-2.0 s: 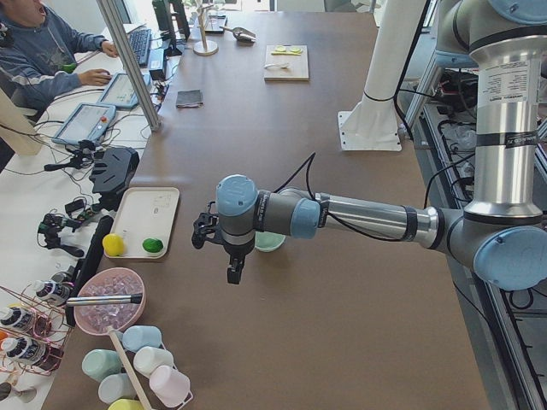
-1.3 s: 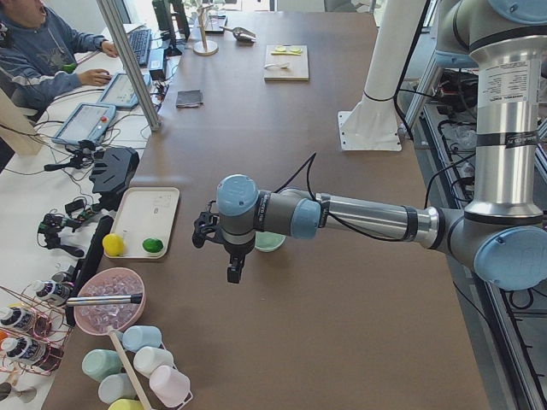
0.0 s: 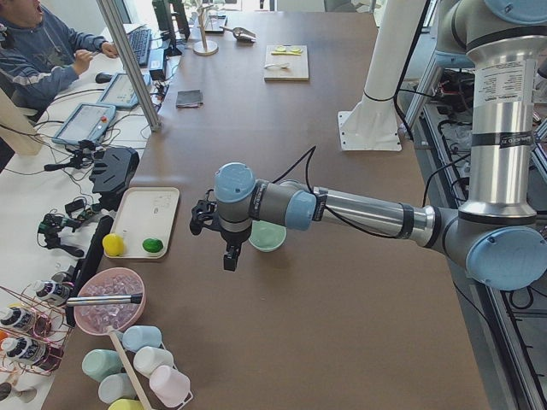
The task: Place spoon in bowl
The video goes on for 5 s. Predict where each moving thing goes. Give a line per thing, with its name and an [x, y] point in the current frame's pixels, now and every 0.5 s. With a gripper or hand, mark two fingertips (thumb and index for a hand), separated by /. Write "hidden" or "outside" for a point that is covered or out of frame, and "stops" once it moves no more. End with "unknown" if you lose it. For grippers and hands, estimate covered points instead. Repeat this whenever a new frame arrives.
light green bowl: [267, 235] [267, 235] [267, 235] [267, 235] [267, 235] [267, 235] [267, 232] [266, 219] [262, 181] [268, 155] [274, 130]
left gripper: [229, 271]/[230, 267] [231, 264]/[232, 261] [234, 257]/[235, 254] [238, 255]/[239, 251] [245, 257]/[246, 253] [252, 260]/[253, 254] [254, 254]/[255, 251] [255, 239]/[257, 237] [258, 200]/[258, 197] [266, 171]/[267, 168] [275, 141]/[275, 139]
right gripper: outside outside outside [266, 18]/[266, 16] [266, 21]/[266, 19] [267, 23]/[267, 21] [267, 24]/[267, 22] [267, 26]/[267, 24] [269, 35]/[269, 33] [272, 44]/[272, 42] [275, 53]/[275, 50]
hand on the left: [91, 56]/[98, 52] [73, 39]/[76, 35] [55, 21]/[53, 17] [41, 15]/[37, 10] [31, 20]/[28, 15] [21, 25]/[19, 20] [19, 24]/[15, 19] [17, 23]/[11, 17] stops

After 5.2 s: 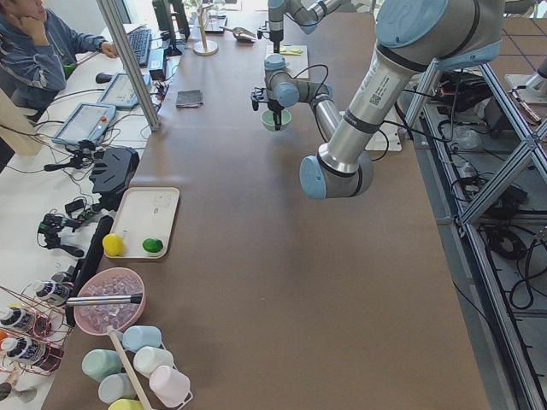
left gripper: [278, 130]/[278, 127] [280, 129]/[280, 127] [283, 128]/[283, 126] [285, 128]/[285, 126] [285, 130]/[285, 127] [284, 131]/[284, 128] [284, 133]/[284, 129] [281, 137]/[281, 134] [275, 145]/[275, 141] [270, 152]/[270, 149] [264, 160]/[263, 157]
right gripper: [276, 56]/[276, 54] [275, 58]/[275, 56] [275, 60]/[275, 57] [275, 61]/[275, 59] [275, 64]/[275, 61] [274, 67]/[274, 65] [273, 70]/[273, 68] [274, 78]/[274, 76] [276, 88]/[276, 87] [278, 99]/[278, 97] [271, 85]/[271, 83]
hand on the left: [16, 22]/[8, 15] [16, 22]/[8, 15] [16, 22]/[8, 15] [16, 22]/[8, 15] [16, 22]/[8, 15] [16, 22]/[8, 15] [16, 22]/[8, 15] [33, 29]/[28, 24] [63, 42]/[64, 40] [93, 54]/[100, 56] [93, 54]/[100, 56]

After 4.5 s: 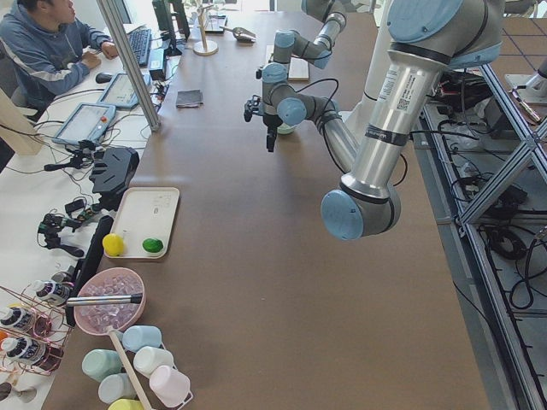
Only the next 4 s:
left gripper: [270, 152]/[270, 149] [264, 160]/[263, 157] [258, 174]/[257, 171] [254, 200]/[251, 197] [249, 226]/[245, 223] [245, 246]/[240, 243] [244, 245]/[239, 242] stops
right gripper: [278, 99]/[278, 97] [271, 85]/[271, 83] [267, 70]/[267, 68] [269, 52]/[269, 50] [271, 34]/[271, 32] [272, 21]/[272, 19] stops
hand on the left: [93, 54]/[100, 56] [93, 54]/[100, 56] [93, 54]/[100, 56] [93, 54]/[100, 56] [93, 54]/[100, 56] [91, 56]/[98, 57] [82, 60]/[88, 63] [73, 65]/[78, 69] [67, 67]/[72, 73]

